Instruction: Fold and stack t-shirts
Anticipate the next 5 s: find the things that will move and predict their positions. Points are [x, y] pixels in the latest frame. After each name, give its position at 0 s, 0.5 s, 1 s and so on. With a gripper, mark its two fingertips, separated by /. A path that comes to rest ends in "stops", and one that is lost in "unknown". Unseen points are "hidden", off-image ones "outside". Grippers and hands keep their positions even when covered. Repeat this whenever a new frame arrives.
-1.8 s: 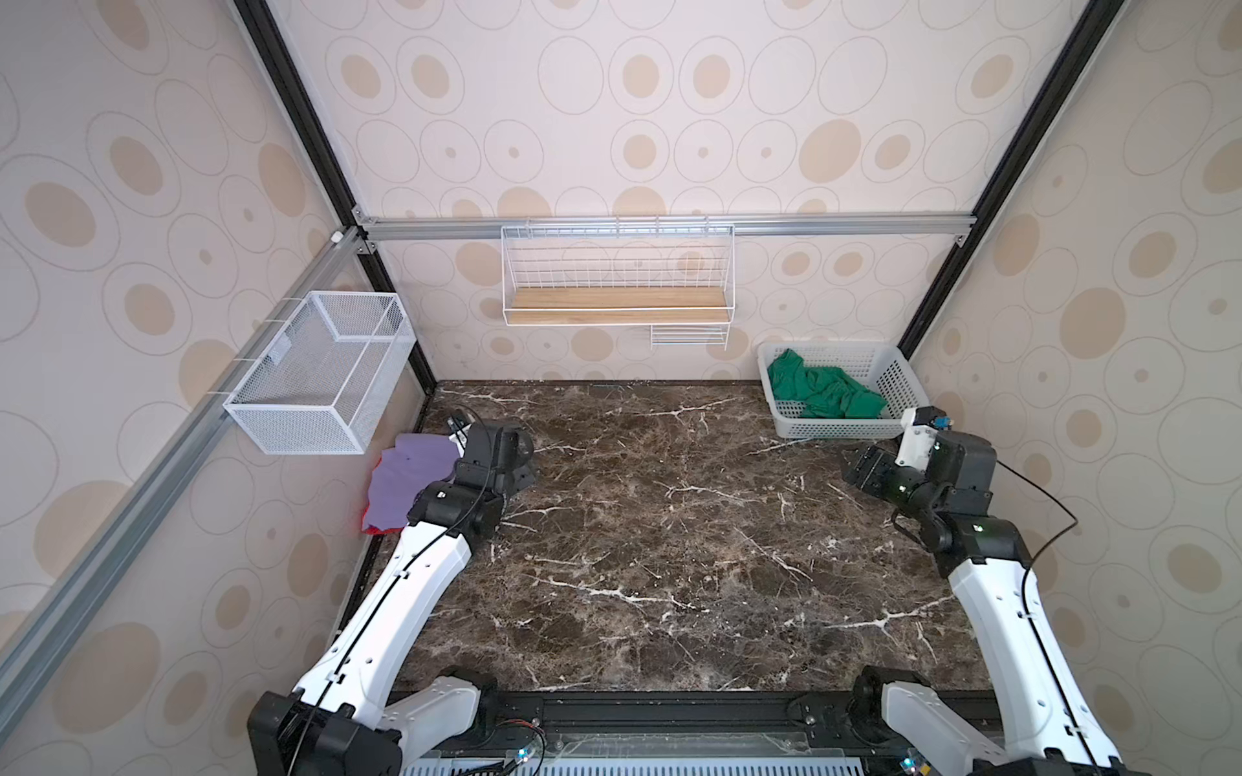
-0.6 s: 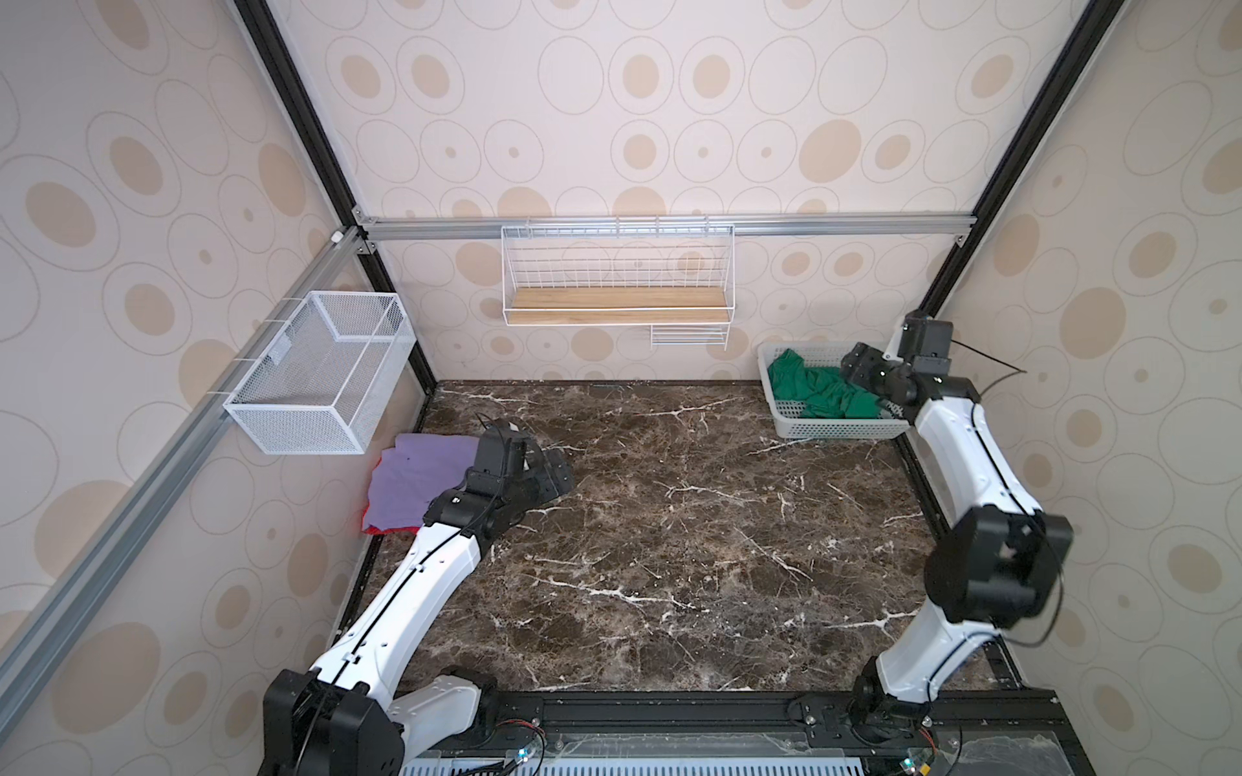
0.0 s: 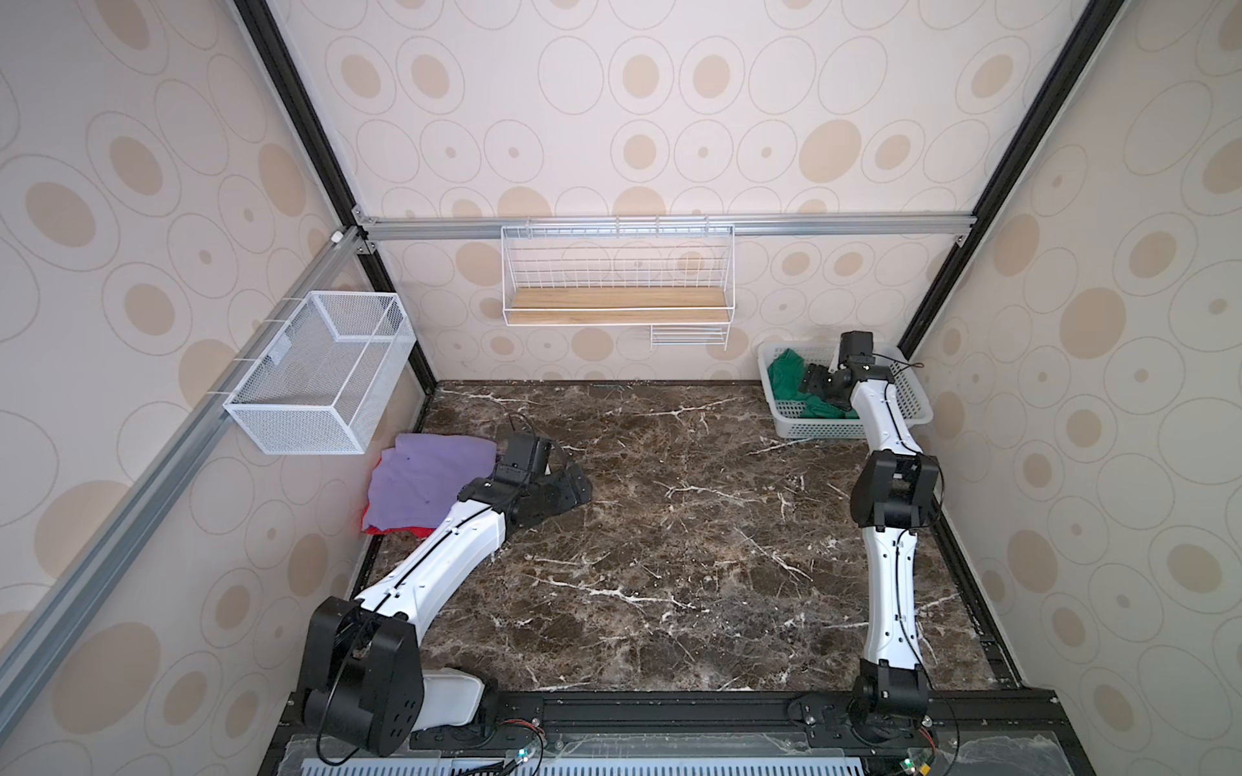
green t-shirt: [823, 390] [820, 389] [796, 331] [772, 416] [711, 537] [673, 561] stops
left gripper: [580, 471]/[592, 497] [575, 480]/[585, 504] [576, 487]/[583, 511] [572, 489]/[578, 514] [570, 496]/[574, 523] [611, 501]/[613, 527] [657, 490]/[657, 513] [688, 498]/[683, 518] [702, 517]/[694, 533] [703, 527]/[694, 539] [696, 521]/[687, 527]
right gripper: [800, 390]/[809, 369] [809, 387]/[815, 376] [805, 331]/[808, 322] [776, 397]/[778, 389] [693, 520]/[704, 524] [694, 539]/[710, 560] [727, 530]/[742, 557] [728, 533]/[743, 559] [729, 536]/[744, 561] [733, 541]/[746, 566] [737, 549]/[749, 572]

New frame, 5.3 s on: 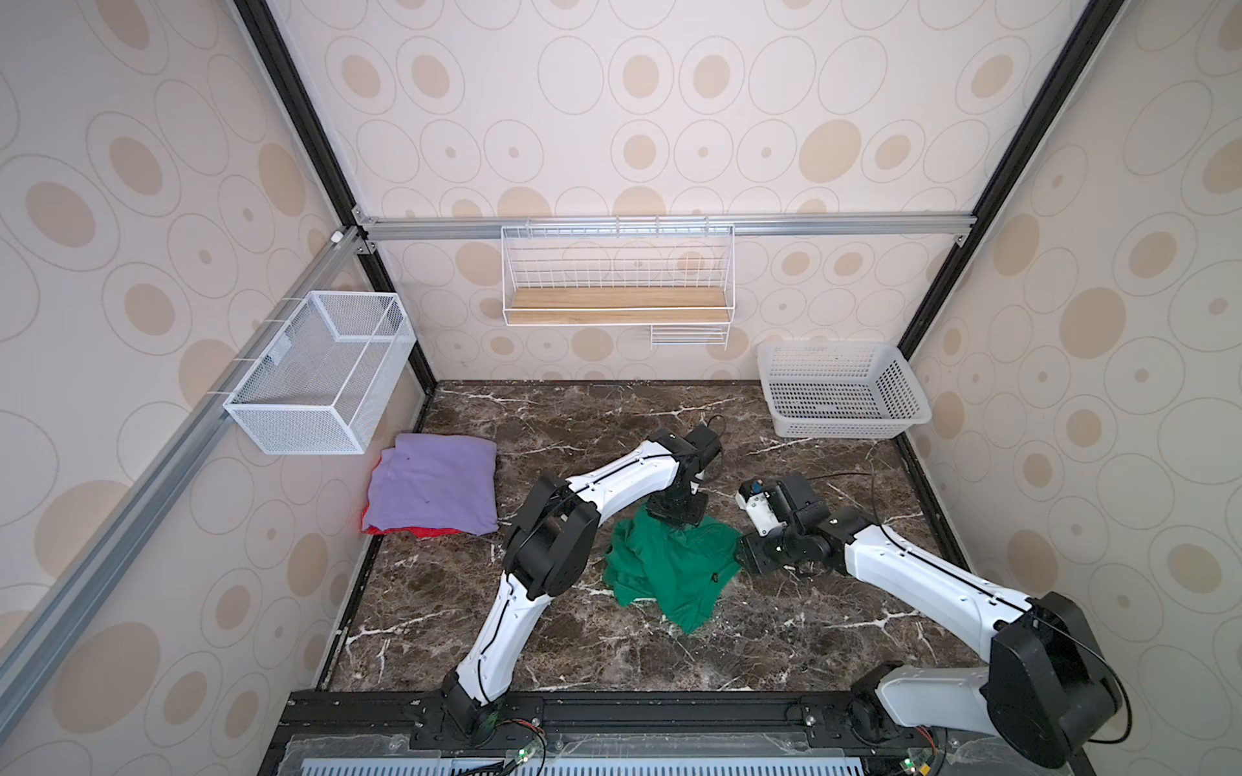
green t-shirt: [673, 565] [673, 563] [671, 528] [640, 520] [640, 517] [639, 515] [642, 518] [715, 499] [724, 520] [672, 535] [643, 538]
left gripper: [689, 520]/[683, 524] [687, 510]/[681, 512] [687, 446]/[683, 452] [656, 438]/[652, 444] [658, 435]/[654, 441] [659, 432]/[655, 438] [644, 438]/[640, 444] [673, 425]/[669, 431] [678, 391]/[675, 397] [632, 400]/[628, 405] [611, 422]/[607, 428]
right gripper: [737, 549]/[749, 572] [737, 547]/[751, 572] [732, 543]/[743, 568] [693, 530]/[708, 551] [684, 531]/[695, 547] [675, 533]/[682, 543] [687, 522]/[691, 530] [784, 473]/[786, 480] [750, 527]/[753, 535] [666, 592]/[690, 611] [657, 544]/[681, 572]

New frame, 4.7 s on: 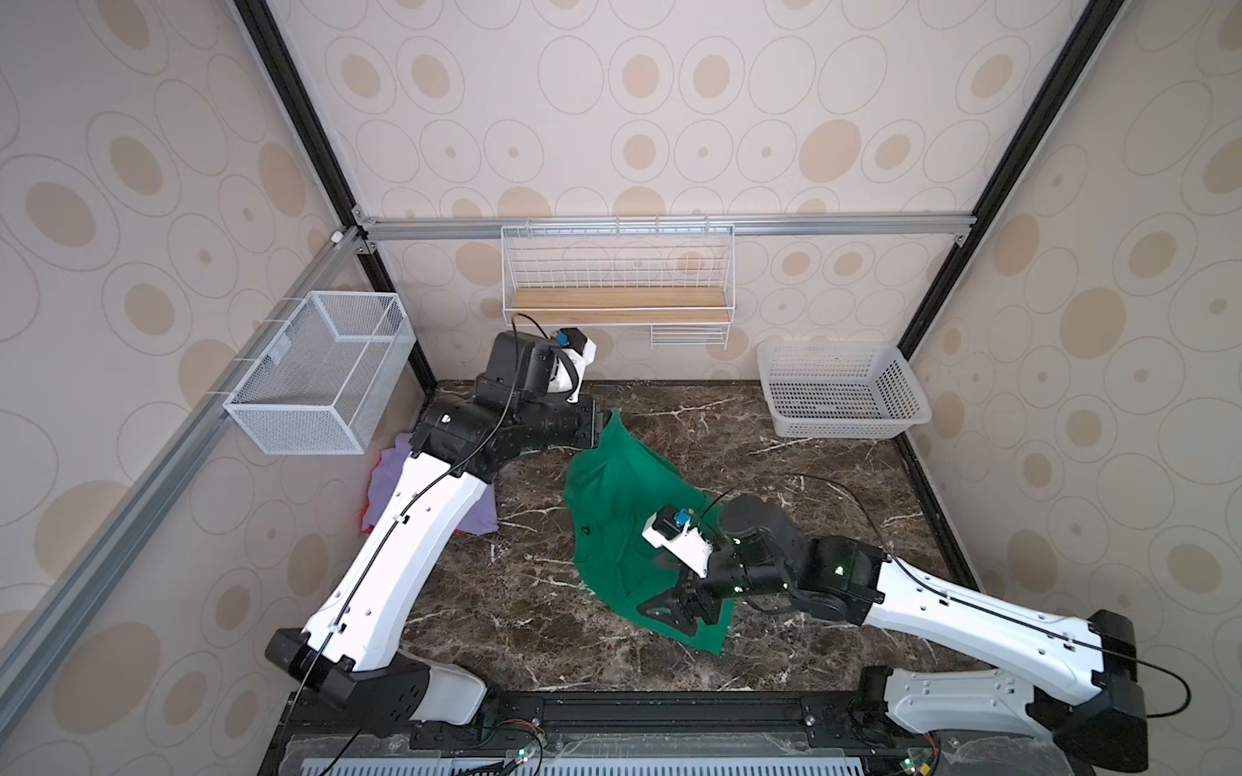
green t-shirt: [646, 533] [640, 541] [640, 538] [661, 546] [671, 560] [651, 556] [650, 557] [650, 559] [650, 559] [654, 553] [662, 516]
left gripper: [611, 411]/[607, 417] [611, 429]/[607, 435] [598, 438]/[594, 444] [586, 439]/[582, 445] [581, 426]/[577, 432] [578, 431]/[574, 436] [575, 446]/[571, 451] [574, 452]/[571, 458] [574, 452]/[571, 458] [572, 452]/[568, 458] [557, 426]/[553, 432]
right gripper: [639, 607]/[677, 634] [670, 502]/[683, 530] [683, 496]/[690, 511] [716, 528]/[720, 536] [744, 619]/[755, 638] [706, 559]/[723, 589] [704, 501]/[713, 528] [699, 486]/[705, 509] [697, 497]/[702, 510] [711, 480]/[714, 487] [770, 439]/[773, 447]

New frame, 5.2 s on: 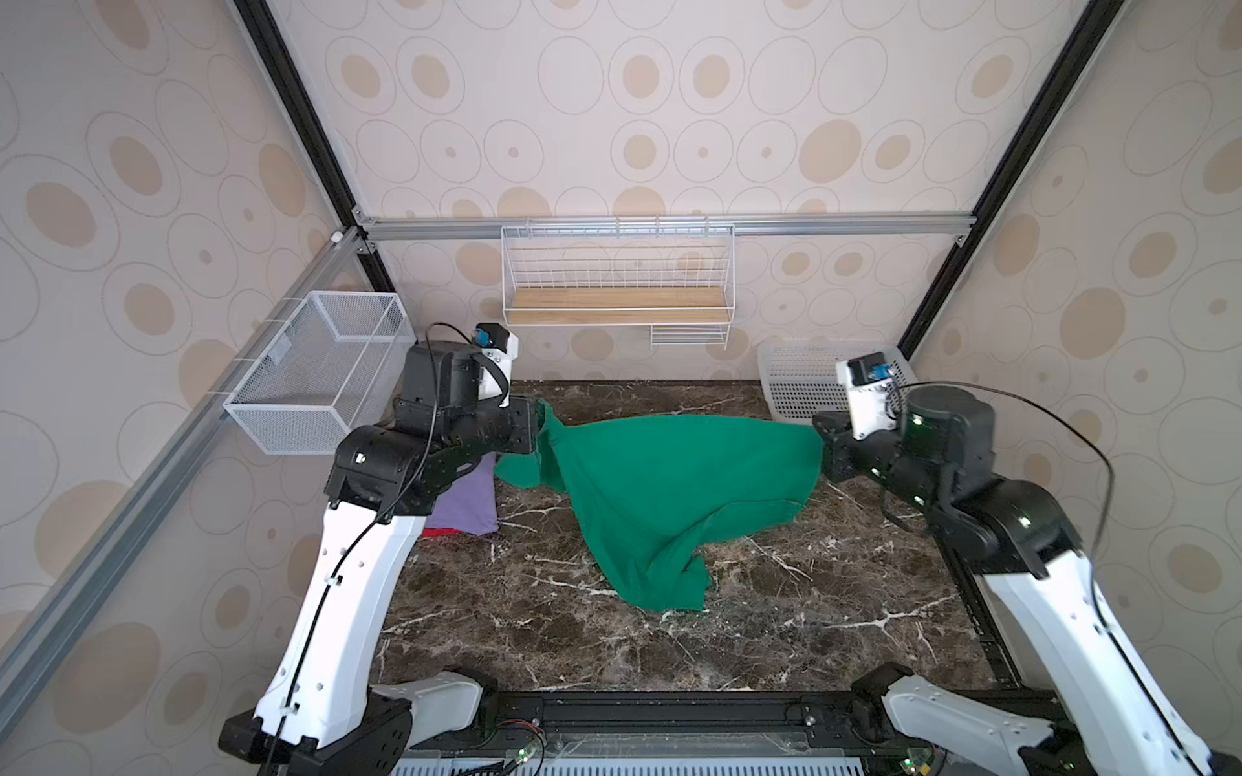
green t-shirt: [666, 487] [685, 487] [704, 506] [712, 537] [717, 559] [708, 561] [706, 541] stops
left gripper: [545, 404]/[541, 409] [538, 388]/[536, 396] [534, 363]/[536, 371] [493, 394]/[493, 404] [507, 395]/[507, 403] [597, 384]/[595, 393] [608, 363]/[606, 390] [613, 421]/[609, 445] [628, 472]/[617, 488] [612, 426]/[601, 444] [607, 430]/[600, 439]
right gripper: [813, 419]/[815, 427] [895, 444]/[895, 454] [953, 471]/[951, 481] [1040, 512]/[1038, 522] [1028, 519]/[1027, 529] [884, 475]/[884, 484] [790, 437]/[794, 446] [786, 446]/[801, 468] [750, 452]/[760, 475] [738, 477]/[750, 499] [732, 495]/[742, 515]

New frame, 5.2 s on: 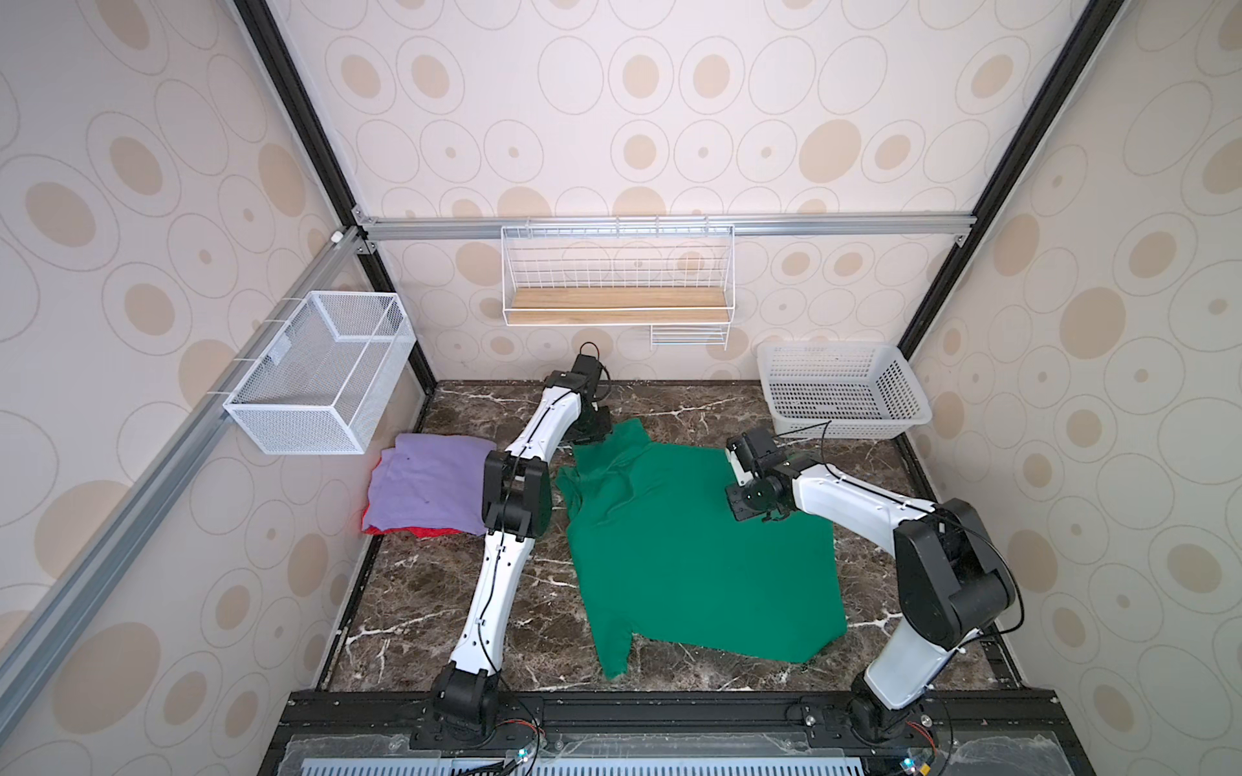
green t-shirt: [704, 545] [690, 533] [685, 527] [690, 527] [689, 526] [700, 516] [713, 503] [714, 502] [714, 502] [713, 501] [693, 512]
left gripper: [605, 433]/[600, 438] [585, 401]/[586, 415] [587, 387]/[594, 409] [605, 494]/[610, 521] [609, 568]/[608, 586] [634, 535]/[630, 543] [677, 502]/[673, 510] [674, 506]/[669, 518] [662, 508]/[657, 524] [650, 500]/[645, 511] [634, 484]/[629, 492]
right gripper: [730, 501]/[739, 520] [724, 506]/[735, 525] [736, 505]/[746, 526] [760, 511]/[770, 535] [764, 526]/[775, 553] [758, 542]/[769, 568] [748, 553]/[759, 577] [744, 557]/[755, 580] stops

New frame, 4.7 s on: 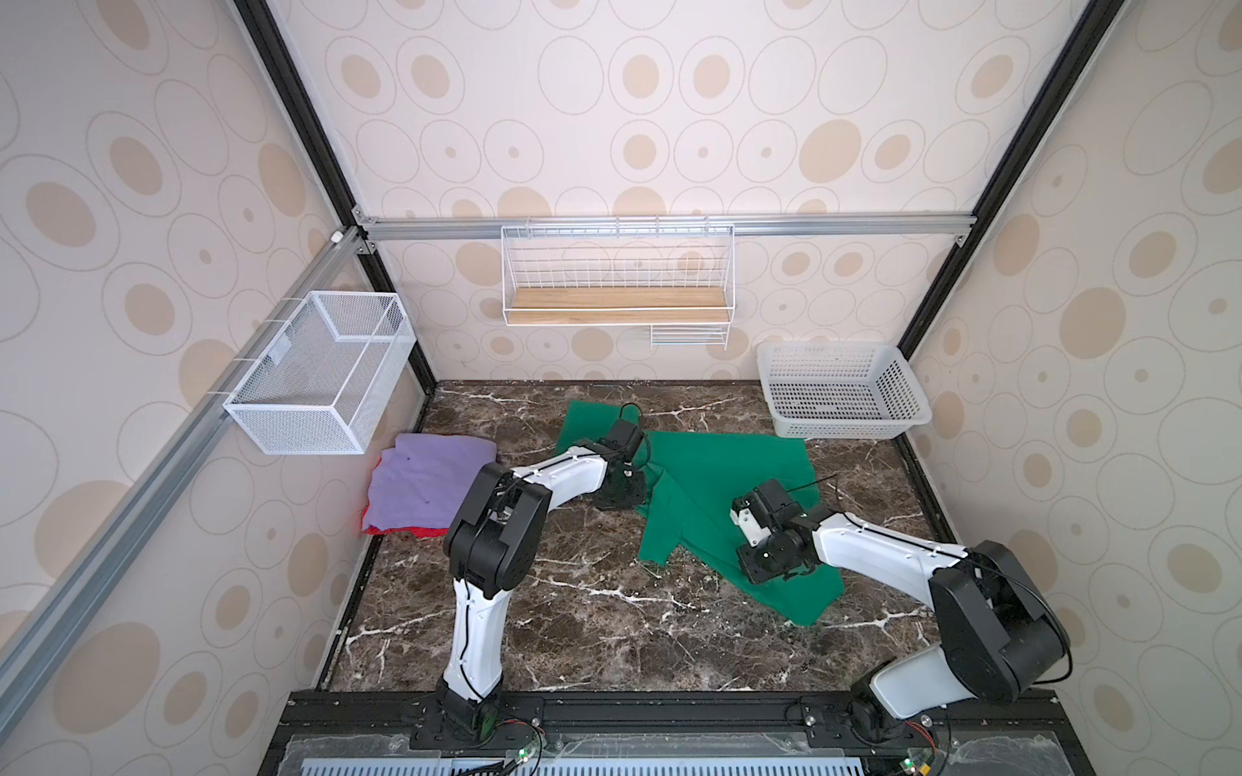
green t-shirt: [712, 501] [680, 520] [669, 526] [663, 529] [658, 532] [659, 532] [662, 526] stops
left gripper: [646, 497]/[640, 504] [625, 476]/[621, 483] [604, 485]/[599, 493] [584, 503]/[577, 510] [563, 520]/[555, 528] [574, 480]/[567, 486] [572, 440]/[564, 450] [562, 396]/[562, 414] [574, 469]/[567, 490] [595, 540]/[584, 557] [595, 535]/[588, 547]
right gripper: [739, 561]/[751, 584] [738, 562]/[749, 582] [729, 552]/[741, 571] [719, 539]/[730, 558] [708, 526]/[720, 545] [714, 537]/[725, 556] [716, 545]/[728, 564] [721, 542]/[731, 562] [738, 546]/[748, 566] [747, 552]/[757, 572] [746, 555]/[757, 575]

